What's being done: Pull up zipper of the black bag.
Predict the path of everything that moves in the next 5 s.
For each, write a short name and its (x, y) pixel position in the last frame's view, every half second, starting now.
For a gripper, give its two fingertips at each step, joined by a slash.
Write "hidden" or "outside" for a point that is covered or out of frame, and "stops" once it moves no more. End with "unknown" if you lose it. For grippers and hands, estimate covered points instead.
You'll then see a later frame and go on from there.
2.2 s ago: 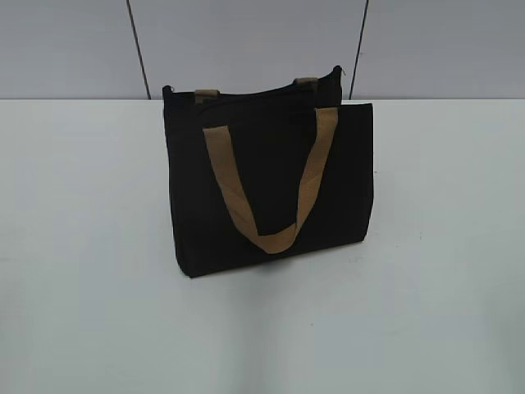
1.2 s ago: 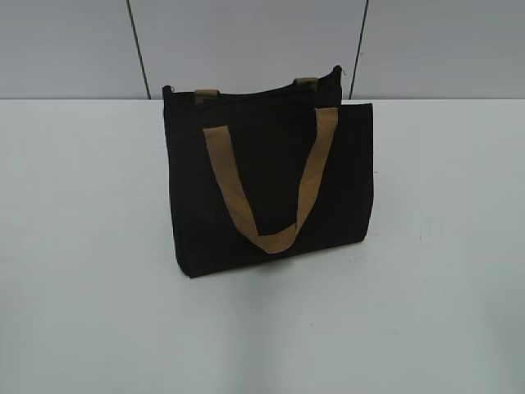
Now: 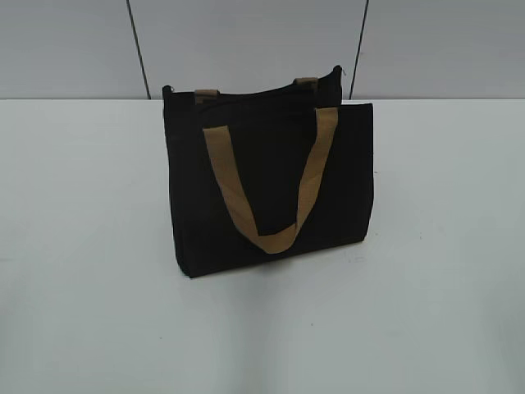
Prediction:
metal zipper pull with ring: hidden hidden hidden hidden hidden hidden hidden (159, 122) (165, 115) (173, 111) (175, 110)
robot's left gripper: outside outside outside (51, 155)/(76, 175) (139, 184)/(150, 206) (178, 176)/(187, 197) (180, 185)/(182, 191) (165, 151)/(165, 152) (148, 132)/(149, 133) (135, 98)/(136, 99) (127, 78)/(129, 80)
robot's right gripper: outside outside outside outside outside outside outside outside outside (171, 67)/(203, 51) (162, 96)/(189, 83)

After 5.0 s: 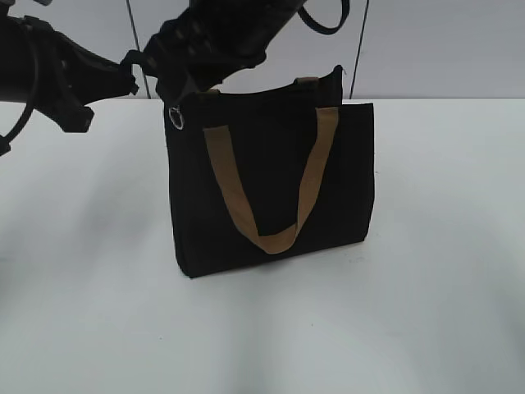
metal zipper pull with ring: (176, 110) (176, 103) (176, 97) (176, 96) (175, 92) (176, 92) (177, 92) (172, 97) (176, 99) (191, 95) (229, 90)
robot's left gripper: (128, 79)/(129, 80) (118, 58)/(120, 59) (115, 48)/(116, 49) (115, 48)/(116, 49) (115, 48)/(116, 49) (115, 47)/(116, 48) (113, 53)/(114, 54) (92, 100)/(93, 101) (86, 140)/(87, 141) stops
robot's right gripper: (162, 94)/(189, 81) (178, 104)/(201, 90) (174, 91)/(197, 76) (173, 89)/(194, 72) (176, 109)/(198, 86) (175, 117)/(190, 101) (185, 114)/(185, 114) (186, 111)/(186, 111) (182, 111)/(182, 111) (210, 99)/(210, 99) (228, 87)/(228, 87)

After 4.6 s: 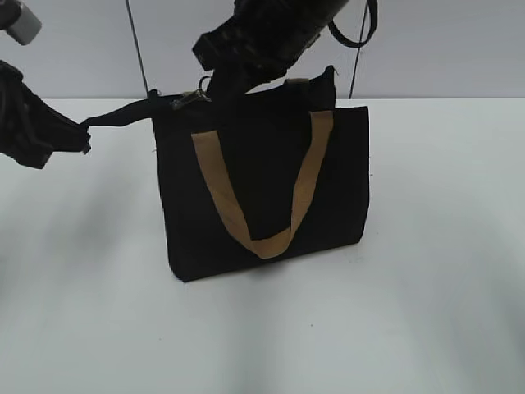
metal zipper pull with ring: (194, 94) (238, 89) (284, 84) (323, 80) (322, 87) (313, 99) stops
robot's left gripper: (84, 137)/(85, 138) (84, 139)/(85, 140) (81, 141)/(82, 142) (81, 141)/(82, 142) (82, 139)/(84, 140) (71, 117)/(101, 137) outside/(16, 107) outside outside outside outside
robot's right gripper: (215, 93)/(215, 93) (242, 87)/(242, 87) (304, 79)/(304, 79) (343, 82)/(343, 82) (347, 80)/(350, 79) (366, 40)/(393, 32) (494, 34)/outside outside outside outside outside

